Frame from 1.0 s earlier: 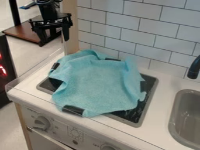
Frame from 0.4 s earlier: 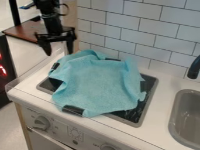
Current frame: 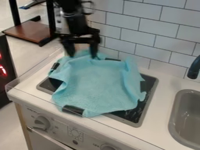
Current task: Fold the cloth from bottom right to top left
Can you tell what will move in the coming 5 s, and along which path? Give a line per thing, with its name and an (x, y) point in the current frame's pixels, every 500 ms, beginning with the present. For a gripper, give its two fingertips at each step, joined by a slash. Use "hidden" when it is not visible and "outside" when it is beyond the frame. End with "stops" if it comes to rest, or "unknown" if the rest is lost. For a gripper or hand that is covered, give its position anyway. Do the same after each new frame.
light blue cloth: (97, 83) (97, 83) (97, 83) (97, 83) (97, 83) (96, 82) (95, 82) (93, 77) (91, 71) (90, 69) (90, 69)
black robot gripper: (72, 57)/(93, 59) (82, 73)/(103, 79) (87, 89)/(105, 101) (92, 102)/(108, 116) (96, 108)/(110, 120) (99, 108)/(108, 116) (101, 108)/(106, 112) (108, 90)/(110, 92) (105, 53)/(108, 54) (95, 50)/(99, 51) (88, 53)/(94, 54)

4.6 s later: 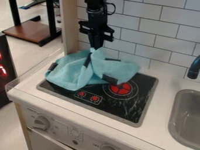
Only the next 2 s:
black robot gripper: (93, 50)/(97, 51) (87, 53)/(94, 55) (81, 57)/(91, 59) (77, 52)/(91, 57) (74, 42)/(92, 47)

